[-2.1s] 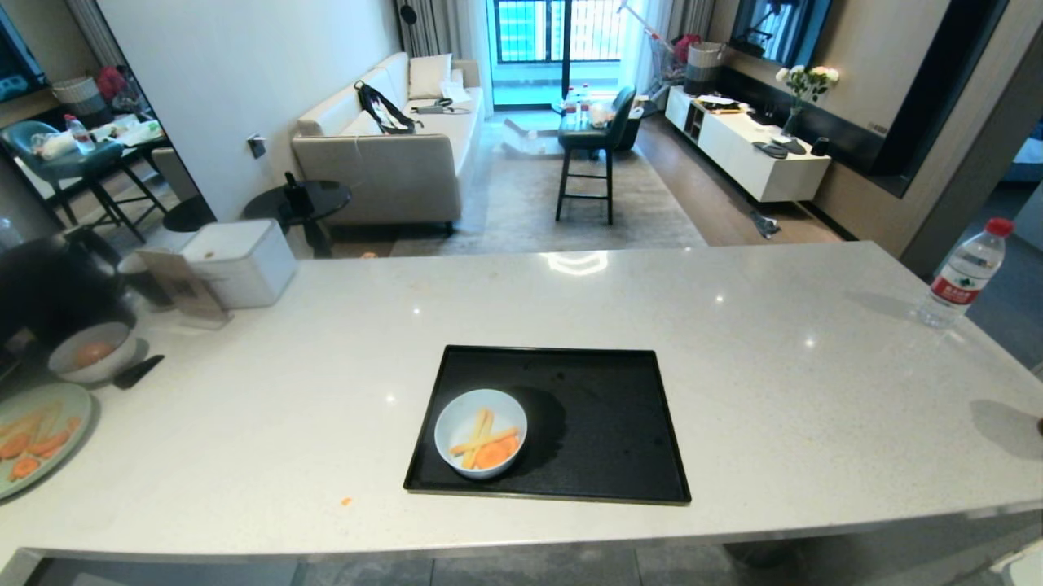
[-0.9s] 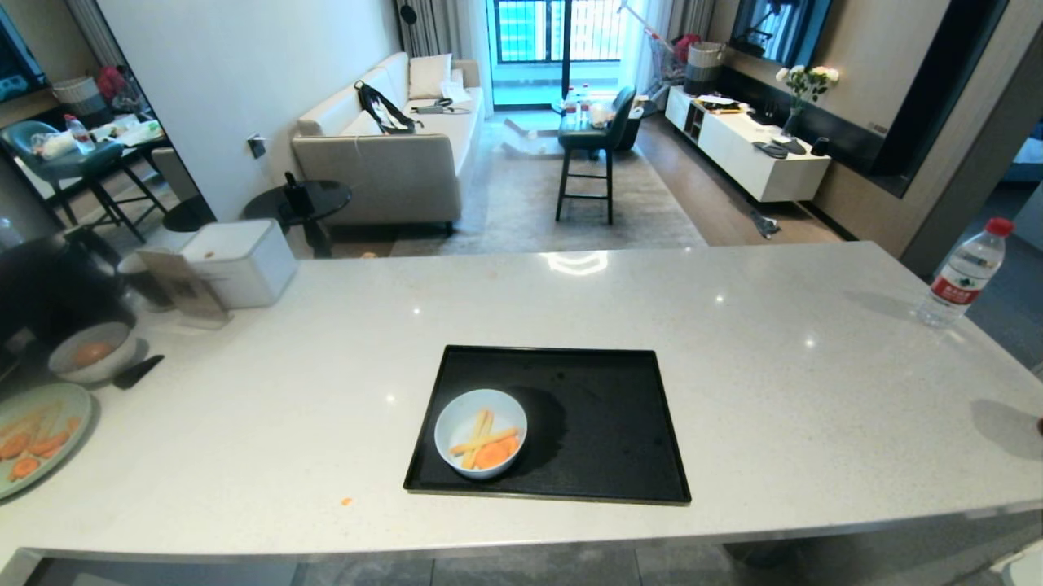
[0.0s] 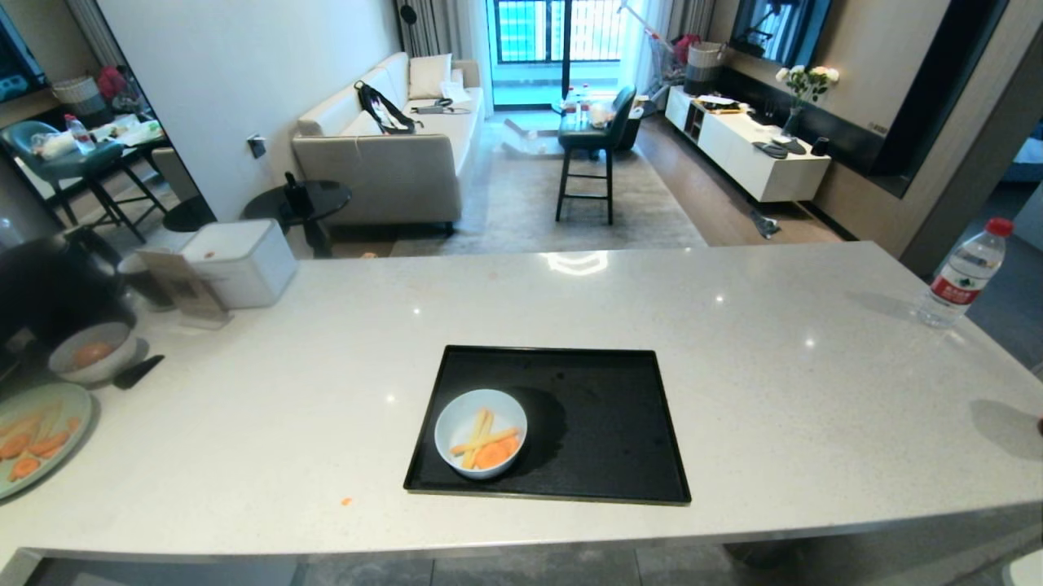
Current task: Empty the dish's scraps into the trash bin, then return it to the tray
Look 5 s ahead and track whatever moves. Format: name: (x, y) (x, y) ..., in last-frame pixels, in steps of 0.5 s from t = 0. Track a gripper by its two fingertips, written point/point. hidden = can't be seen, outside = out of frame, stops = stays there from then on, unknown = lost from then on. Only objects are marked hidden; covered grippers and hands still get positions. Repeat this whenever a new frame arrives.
robot's left gripper: outside/(0, 550) outside/(1, 402) (150, 421)/(153, 423) (327, 393)/(351, 420) (449, 339)/(501, 390) (458, 300)/(516, 342) (392, 301)/(448, 345) (364, 337)/(418, 391) (392, 357)/(443, 413) (417, 363)/(466, 416) (425, 364)/(472, 413)

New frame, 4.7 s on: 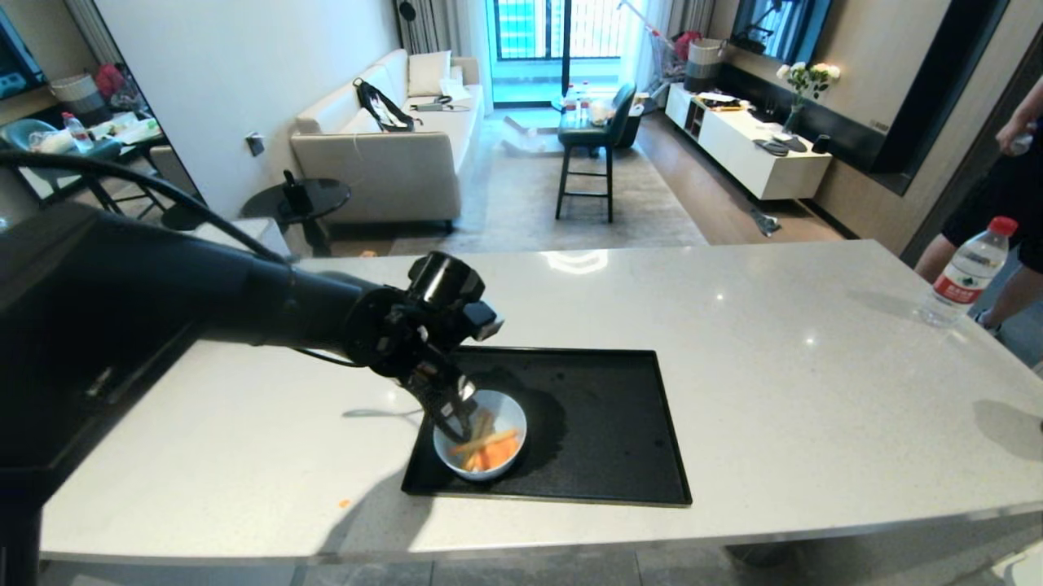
robot's left gripper: (425, 360)/(473, 411) (422, 372)/(468, 420) (413, 374)/(458, 421) (409, 385)/(454, 434) (418, 392)/(463, 441) (426, 391)/(470, 440) (426, 389)/(470, 438) (438, 404)/(458, 426) (447, 415)/(448, 416) (453, 410)/(454, 411) (435, 408)/(436, 409)

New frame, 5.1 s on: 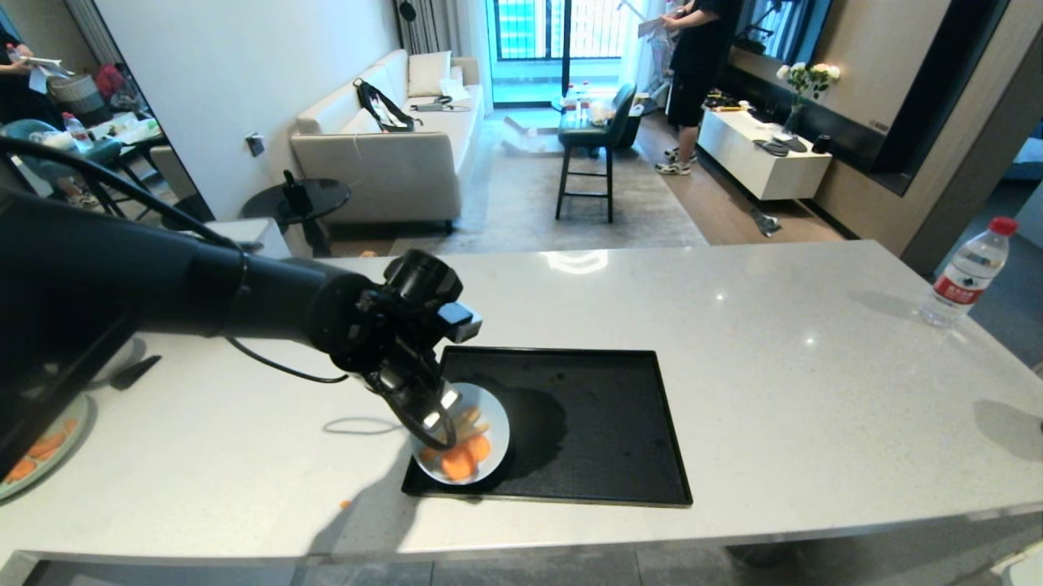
light blue bowl with food scraps: (460, 433) (446, 430) (368, 438) (273, 449) (160, 520) (142, 565) (142, 575) stops
robot's left gripper: (434, 404)/(436, 406) (420, 397)/(422, 398) (362, 391)/(364, 392) (253, 416)/(256, 417) (89, 526)/(92, 526) outside outside outside outside outside outside

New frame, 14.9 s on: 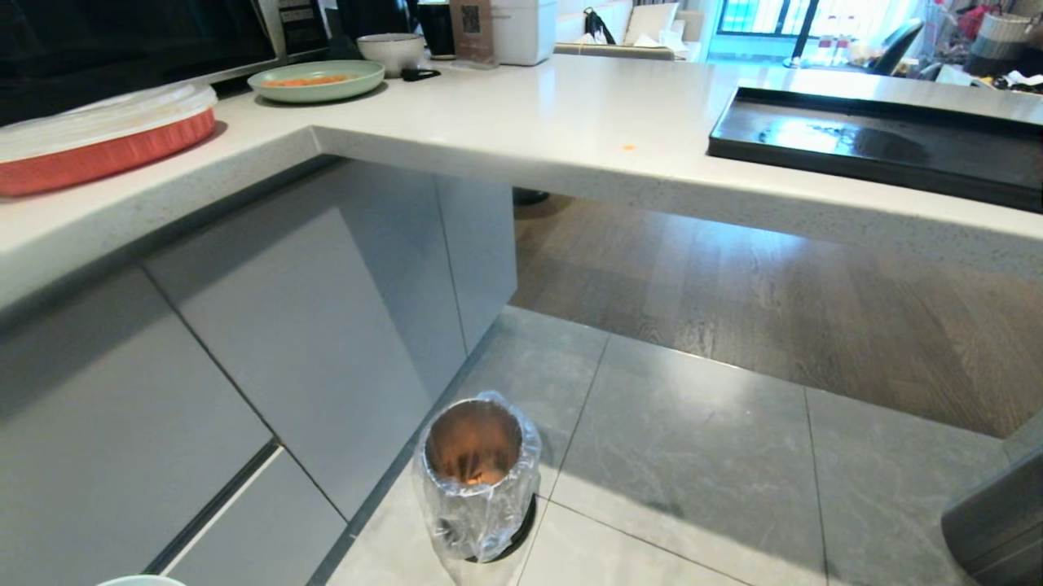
light blue bowl with food scraps: (142, 583) (137, 582) (138, 583) hidden (176, 576) (190, 575) (214, 580) hidden hidden hidden hidden

